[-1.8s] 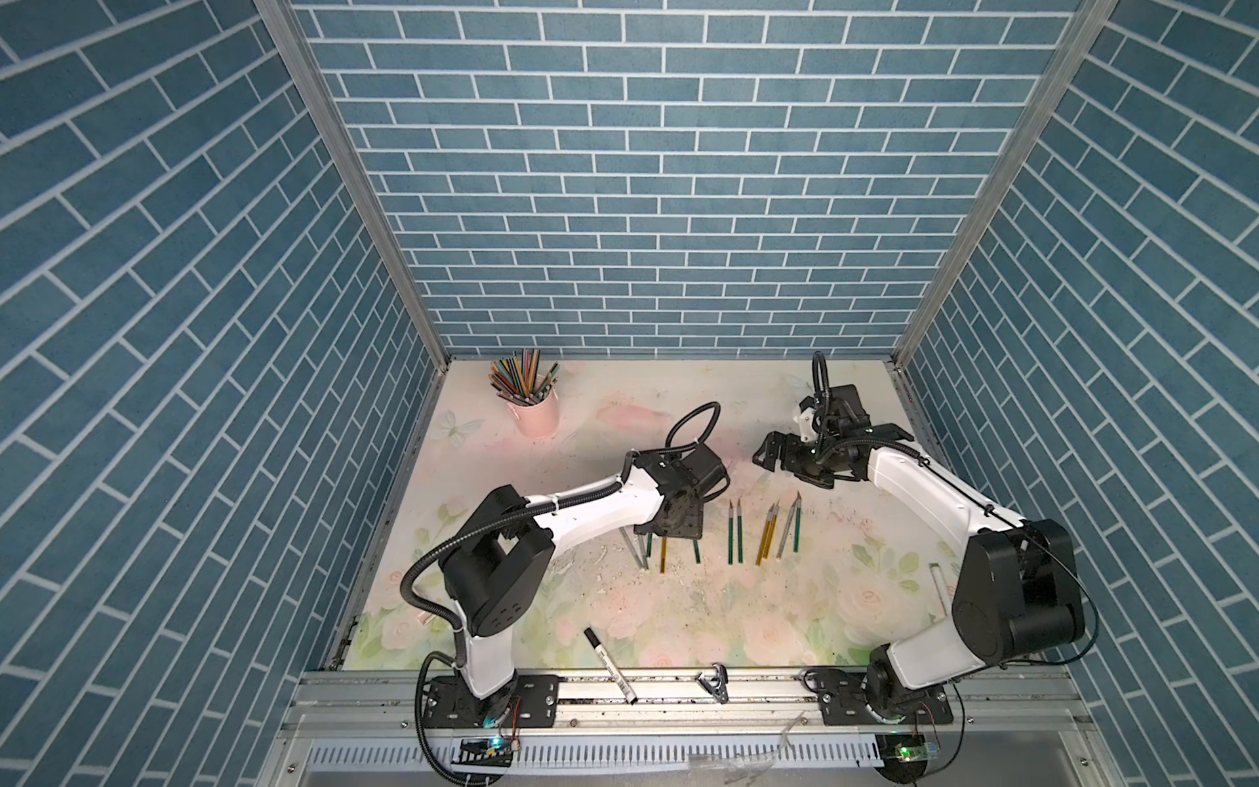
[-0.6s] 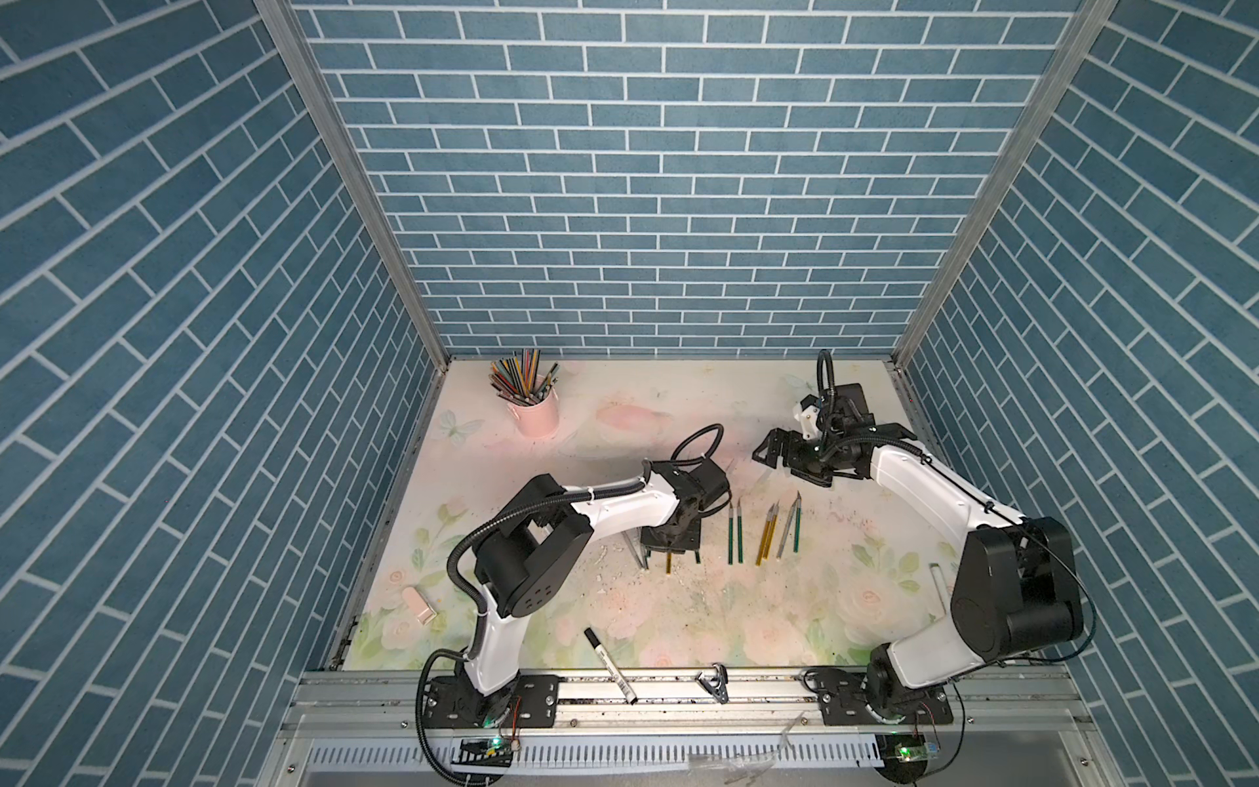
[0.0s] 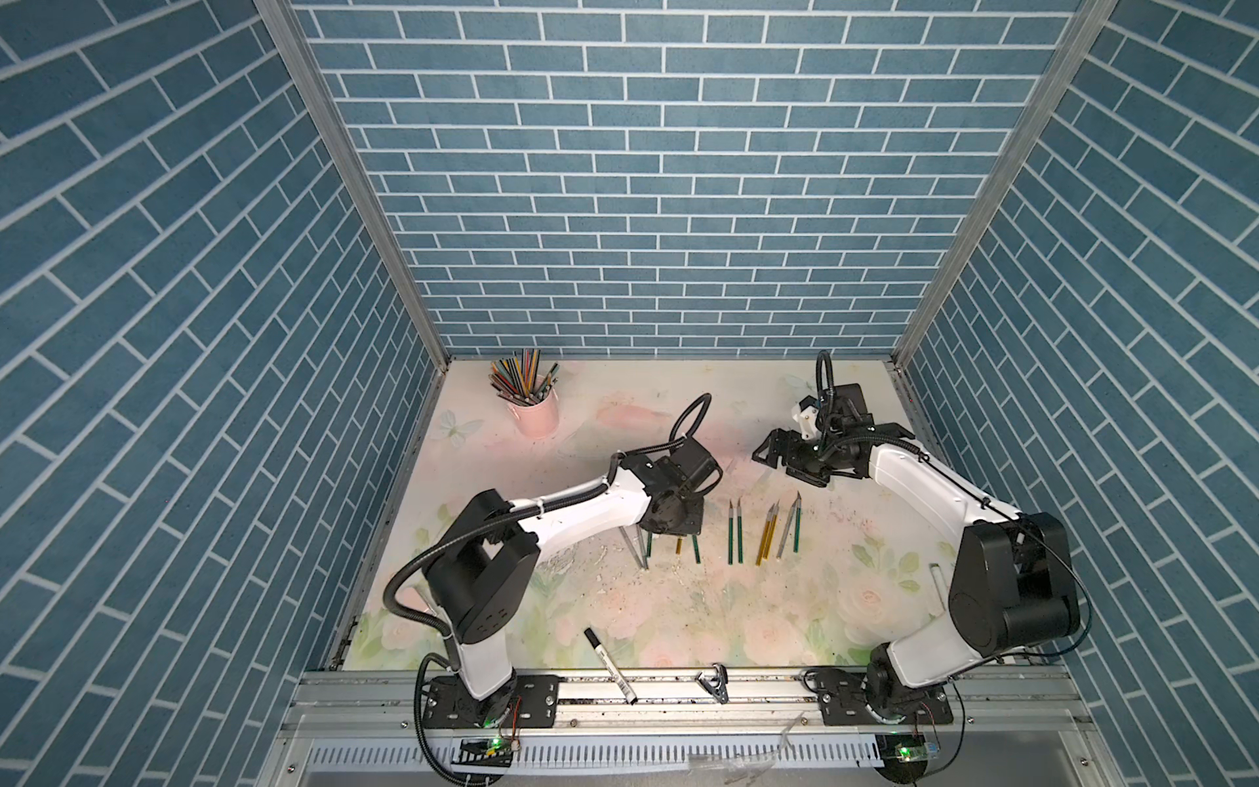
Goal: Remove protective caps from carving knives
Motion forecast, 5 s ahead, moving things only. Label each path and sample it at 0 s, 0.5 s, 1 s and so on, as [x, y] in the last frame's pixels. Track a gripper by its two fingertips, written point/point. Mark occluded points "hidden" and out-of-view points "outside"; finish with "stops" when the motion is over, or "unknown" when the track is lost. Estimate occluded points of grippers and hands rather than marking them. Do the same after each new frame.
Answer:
yellow carving knife: [683, 519] [704, 506] [708, 506] [708, 506] [708, 506] [705, 508] [696, 515] [685, 521] [675, 523] stops
clear protective cap: hidden [710, 476] [712, 474] [712, 474] [712, 474] [711, 471] [711, 450] [714, 440] [717, 450] [721, 458] [722, 460]
left gripper: [679, 529]/[687, 529] [700, 515]/[708, 514] [702, 515]/[710, 514] [702, 515]/[710, 514] [702, 515]/[710, 514] [700, 518]/[708, 516] [692, 524]/[700, 523] [681, 528]/[689, 528] [671, 531]/[679, 531] stops
right gripper: [753, 456]/[771, 468] [730, 454]/[746, 464] [715, 460]/[729, 469] [709, 463]/[720, 472] [708, 466]/[714, 472] [708, 465]/[712, 469] [709, 446]/[713, 450] [712, 436]/[716, 440] [715, 446]/[719, 450] [713, 449]/[723, 455] [716, 445]/[732, 454]

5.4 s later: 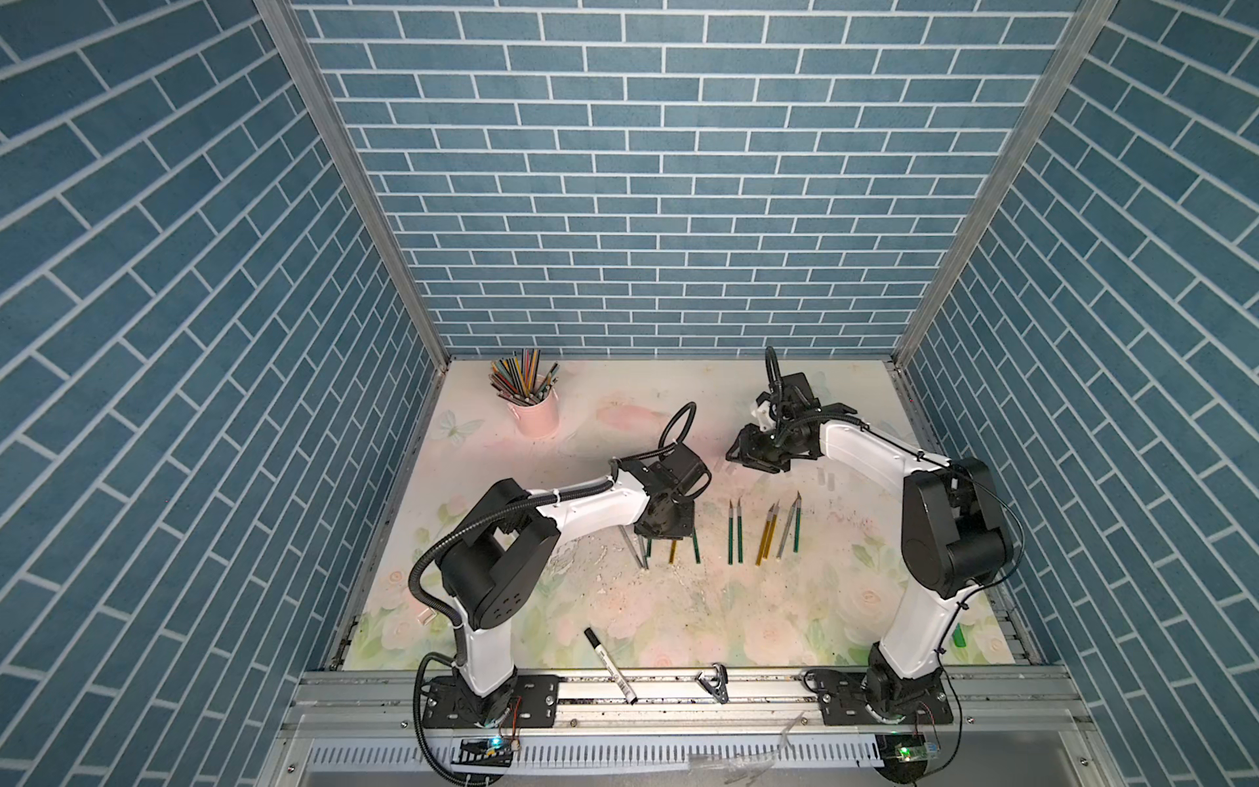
green carving knife: [651, 527] [651, 527] [651, 527] [651, 527] [651, 527] [651, 527] [651, 527] [653, 527] [655, 527] [666, 516] [686, 503]
left gripper: [673, 537]/[681, 537] [663, 533]/[685, 533] [658, 527]/[686, 528] [653, 525]/[683, 527] [648, 525]/[678, 527] [644, 525]/[670, 527] [641, 527]/[665, 529] [647, 531]/[660, 531] [651, 531]/[659, 531] [662, 521]/[670, 521] [681, 509]/[689, 509]
right gripper: [726, 456]/[744, 466] [728, 462]/[748, 472] [741, 462]/[761, 475] [749, 464]/[769, 478] [756, 466]/[776, 480] [757, 466]/[777, 480] [756, 468]/[775, 482] [755, 468]/[775, 482] [755, 468]/[775, 482] [751, 460]/[771, 474] [732, 453]/[751, 466]

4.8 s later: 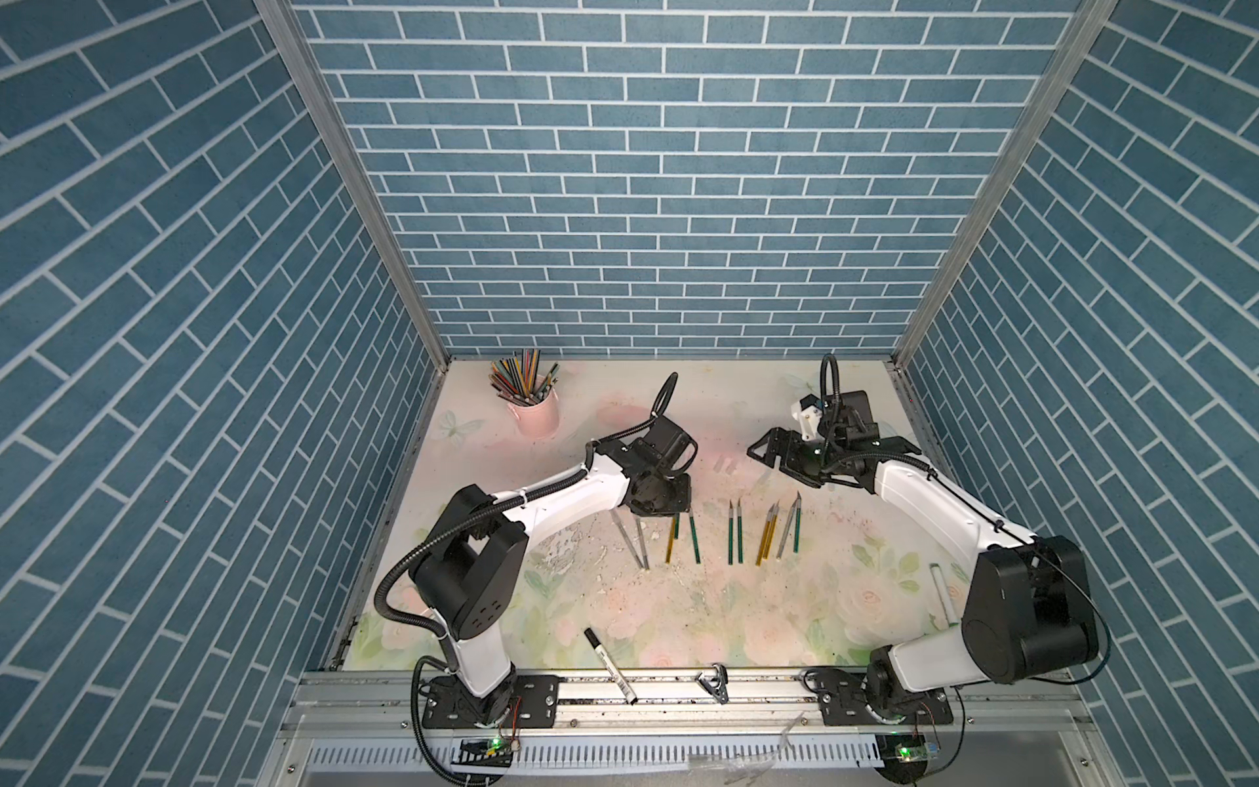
clear protective cap: hidden [702, 468] [702, 470] [704, 472] [704, 472] [704, 472] [704, 472] [704, 468] [704, 451] [713, 430] [712, 434]
right gripper: [748, 453]/[767, 466] [708, 453]/[726, 464] [696, 462]/[714, 470] [698, 466]/[712, 474] [698, 466]/[712, 474] [699, 468]/[711, 475] [701, 471]/[707, 476] [702, 467]/[706, 471] [702, 447]/[706, 452] [711, 426]/[714, 432] [710, 430]/[714, 435]

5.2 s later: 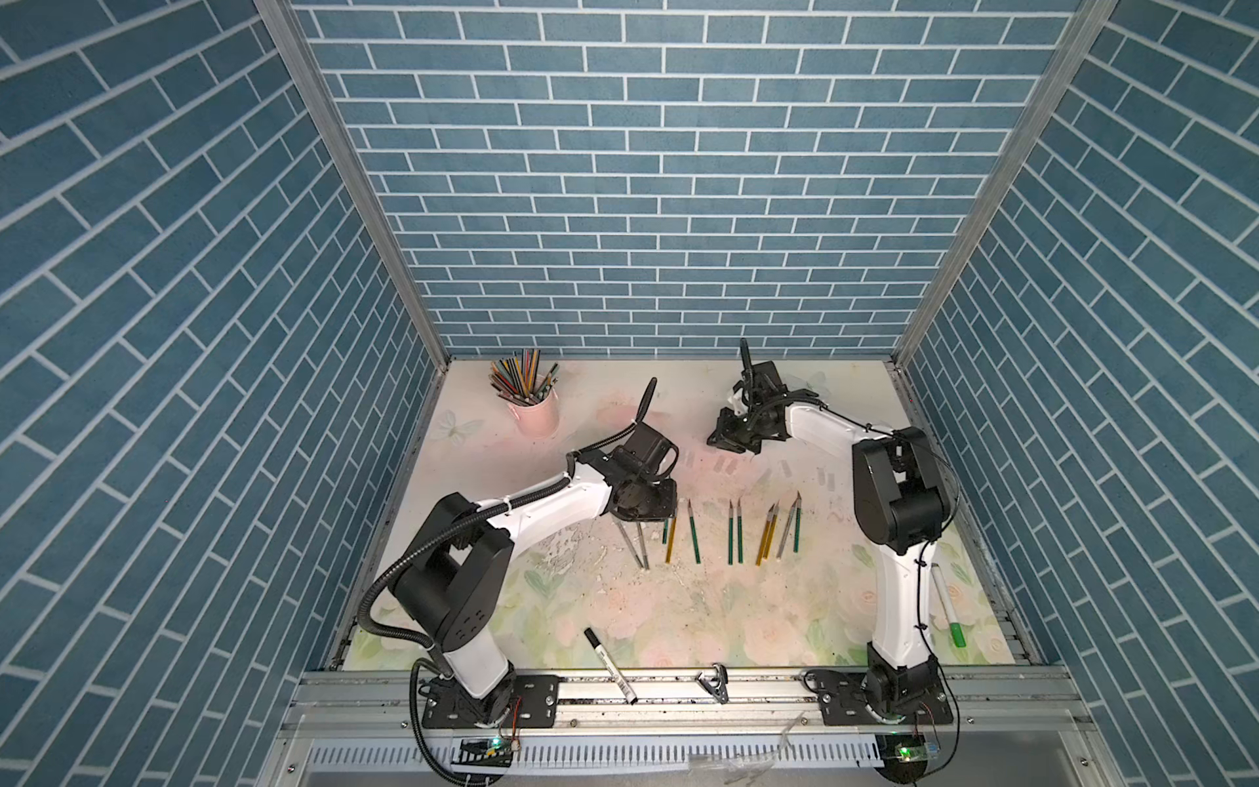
left gripper: [663, 517]/[671, 517] [661, 517]/[669, 517] [661, 517]/[669, 517] [655, 519]/[663, 519] [657, 529]/[665, 529] [658, 529]/[666, 529] [659, 529]/[667, 529] [654, 524]/[673, 524] [646, 521]/[672, 521] [631, 532]/[657, 532] [631, 537]/[652, 537]
right gripper: [706, 439]/[710, 443] [706, 449]/[710, 453] [700, 449]/[718, 456] [698, 433]/[716, 441] [722, 443]/[740, 454] [734, 446]/[751, 459] [745, 450]/[763, 463] [750, 451]/[768, 465] stops

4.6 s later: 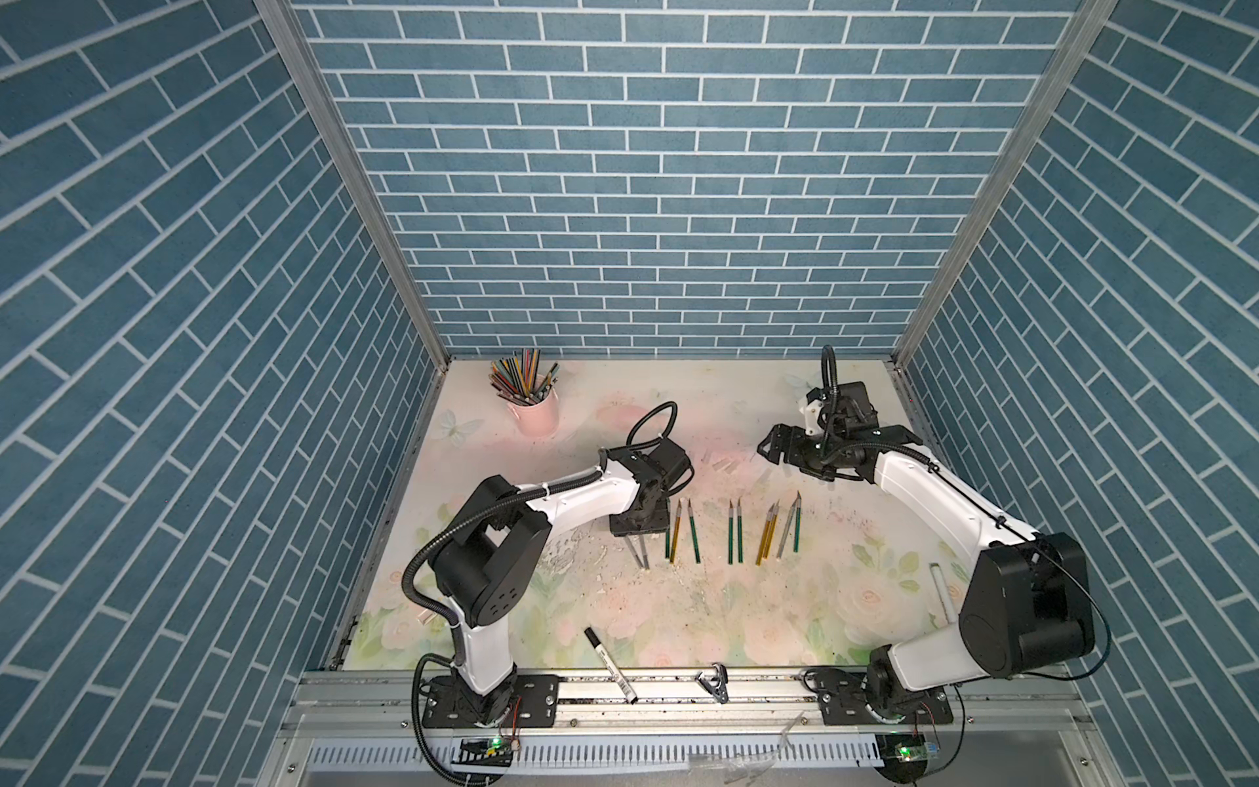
silver carving knife: [641, 537] [641, 537] [641, 537] [641, 536] [655, 521] [681, 499] [690, 496] [690, 498] [689, 498] stops
clear protective cap: hidden hidden hidden hidden hidden [687, 466] [694, 466] [694, 469] [692, 470] [691, 466] [698, 443]
left gripper: [629, 533]/[655, 533] [632, 537]/[651, 537] [633, 539]/[647, 539] [637, 536]/[645, 536] [651, 523]/[659, 523] [677, 505]/[685, 505] [686, 502]/[694, 502] [686, 504]/[694, 504] [685, 504]/[692, 504] stops
right gripper: [757, 451]/[775, 464] [757, 453]/[777, 466] [759, 454]/[777, 466] [759, 453]/[777, 466] [750, 448]/[768, 462] [733, 439]/[751, 453] [703, 452]/[720, 464] [690, 467]/[703, 474] [690, 468]/[696, 474] [689, 462]/[693, 468] [696, 439]/[700, 445]

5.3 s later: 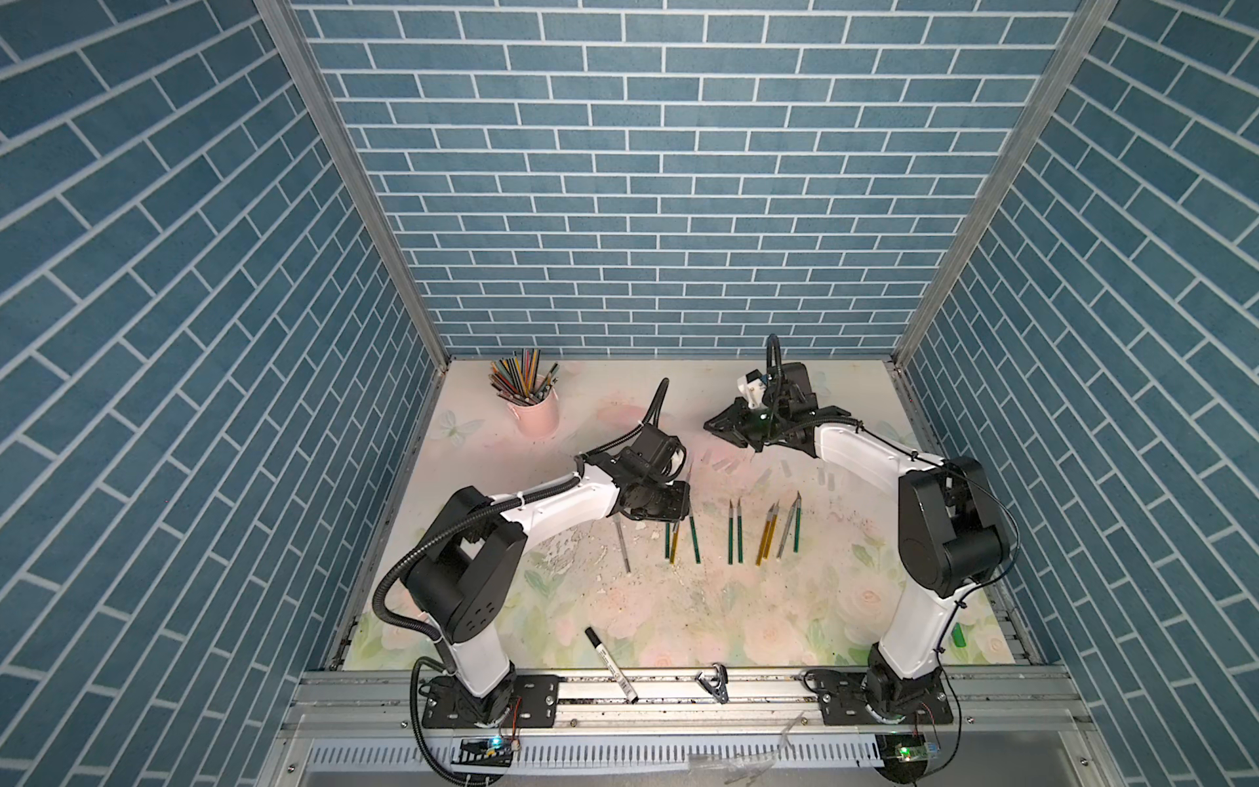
silver carving knife: [681, 512] [645, 512] [632, 512] [636, 517] [647, 522] [656, 525] stops
clear protective cap: [704, 427] [692, 425] [671, 449] [683, 458] stops
left gripper: [677, 517]/[685, 517] [641, 521]/[649, 521] [627, 521]/[635, 521] [632, 527]/[640, 527] [643, 535]/[651, 535] [649, 534]/[660, 534] [637, 532]/[661, 530] [613, 548]/[640, 546] [612, 552]/[634, 550] [618, 552]/[632, 552] [640, 539]/[649, 538]
right gripper: [702, 423]/[706, 429] [690, 421]/[694, 425] [669, 445]/[673, 449] [667, 438]/[686, 446] [688, 423]/[706, 432] [718, 438]/[738, 448] stops

